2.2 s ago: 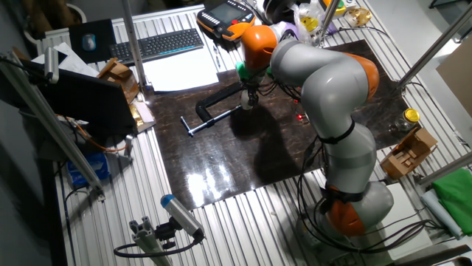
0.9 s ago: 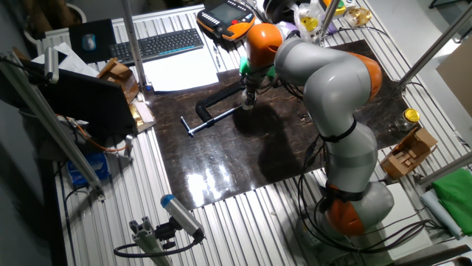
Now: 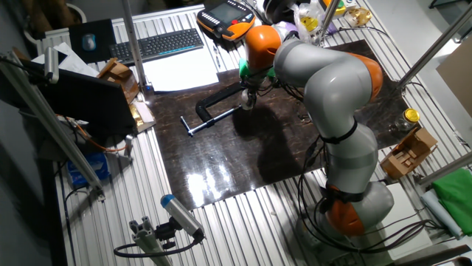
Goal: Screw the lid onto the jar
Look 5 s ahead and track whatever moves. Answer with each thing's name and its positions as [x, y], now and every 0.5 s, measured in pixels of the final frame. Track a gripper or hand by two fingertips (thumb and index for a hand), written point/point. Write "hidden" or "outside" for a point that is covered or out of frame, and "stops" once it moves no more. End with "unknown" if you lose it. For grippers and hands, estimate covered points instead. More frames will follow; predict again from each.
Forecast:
gripper: [248, 88]/[248, 104] [246, 89]/[249, 105] [244, 89]/[251, 104] [243, 89]/[252, 103] [241, 89]/[253, 102] [240, 90]/[254, 101] [239, 91]/[255, 100] stops

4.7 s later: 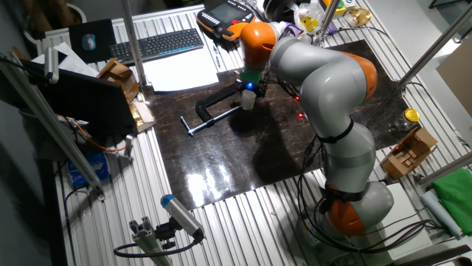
gripper: [240, 94]/[254, 99] [240, 94]/[254, 99] [241, 93]/[254, 100] [242, 92]/[253, 101] [242, 92]/[252, 102] [243, 91]/[251, 102] [244, 90]/[251, 103] [243, 88]/[252, 103] [245, 84]/[255, 99] [250, 84]/[258, 93] [251, 84]/[259, 90]

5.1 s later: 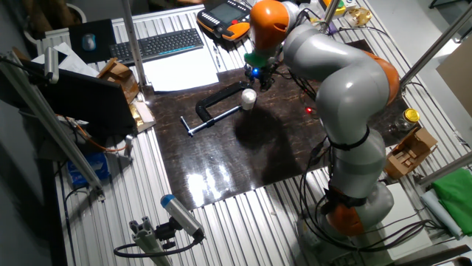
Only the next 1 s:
human hand: outside [176, 4]/[173, 10] [180, 22]/[181, 28]
gripper: [251, 84]/[260, 90] [260, 87]/[262, 88] [263, 90]/[263, 90]

